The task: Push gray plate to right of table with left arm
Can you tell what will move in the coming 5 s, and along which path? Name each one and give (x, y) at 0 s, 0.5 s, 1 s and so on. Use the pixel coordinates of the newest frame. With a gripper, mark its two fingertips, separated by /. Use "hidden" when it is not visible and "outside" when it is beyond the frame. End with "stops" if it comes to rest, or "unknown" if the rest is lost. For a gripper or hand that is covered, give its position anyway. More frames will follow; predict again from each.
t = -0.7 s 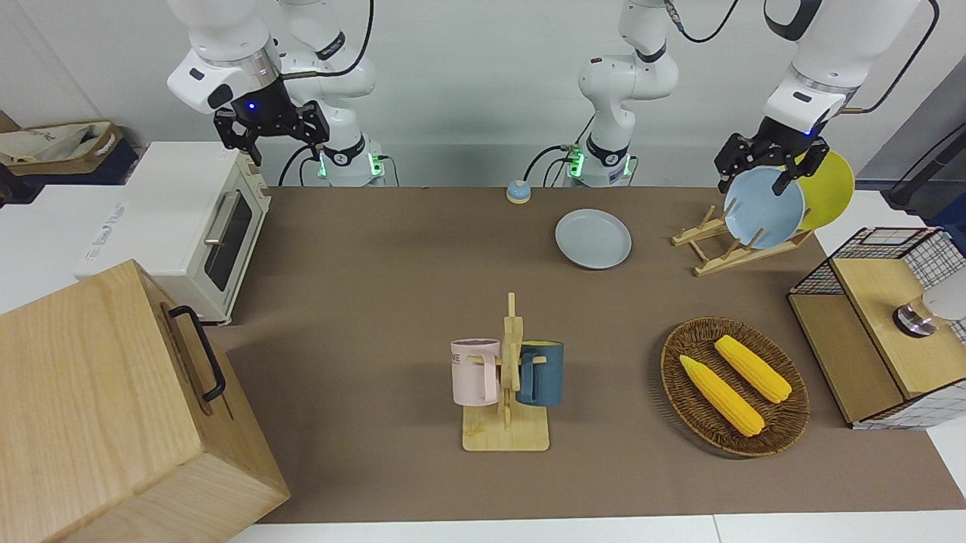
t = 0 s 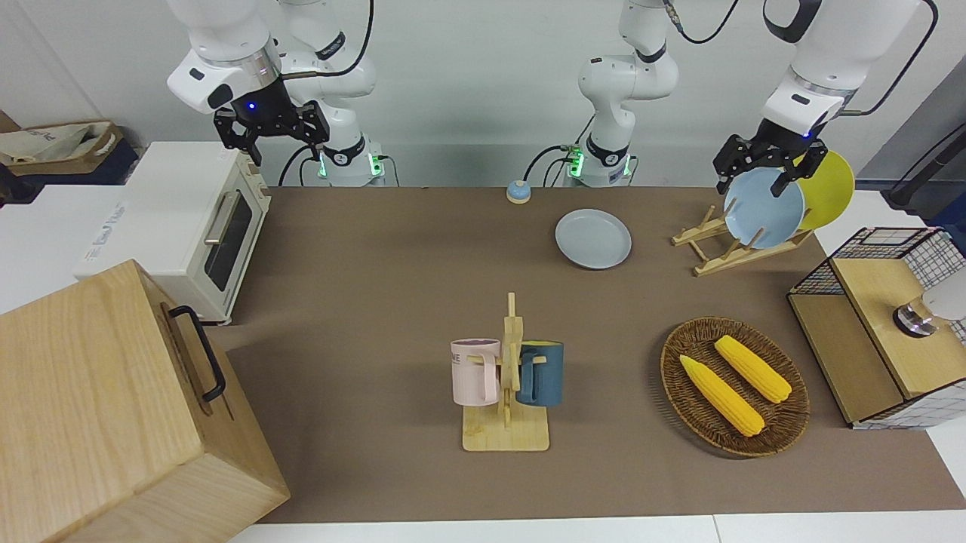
gray plate: (593, 238) (593, 238) (593, 238) (593, 238) (593, 238) (593, 238) (593, 238) (593, 238) (593, 239) (583, 243) (565, 248)
right gripper: (722, 192)/(776, 195) (703, 197)/(755, 200) (685, 202)/(735, 205) (666, 207)/(713, 210) (637, 221)/(681, 224) (620, 236)/(660, 239) (616, 239)/(655, 242) (613, 242)/(650, 245) (616, 246)/(639, 248) (613, 248)/(618, 250) (595, 250)/(600, 251)

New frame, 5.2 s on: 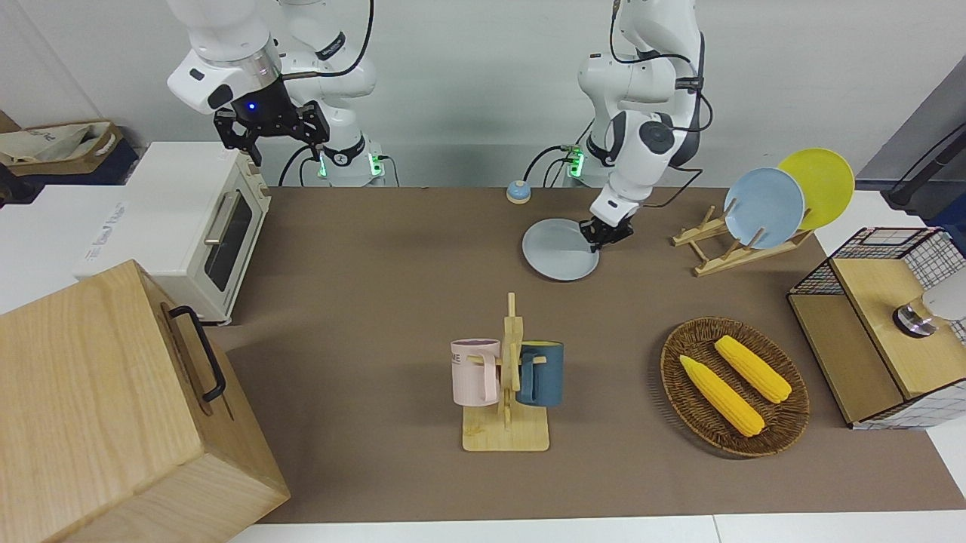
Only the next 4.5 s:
gray plate: (560, 249) (528, 254) (478, 256) (406, 262) (392, 265) stops
right gripper: (590, 250)/(595, 252) (558, 253)/(563, 255) (509, 255)/(514, 256) (441, 258)/(445, 259) (426, 259)/(430, 261) (419, 262)/(437, 262) (421, 266)/(458, 264) (440, 253)/(481, 252) (470, 245)/(513, 245) (530, 244)/(574, 244)

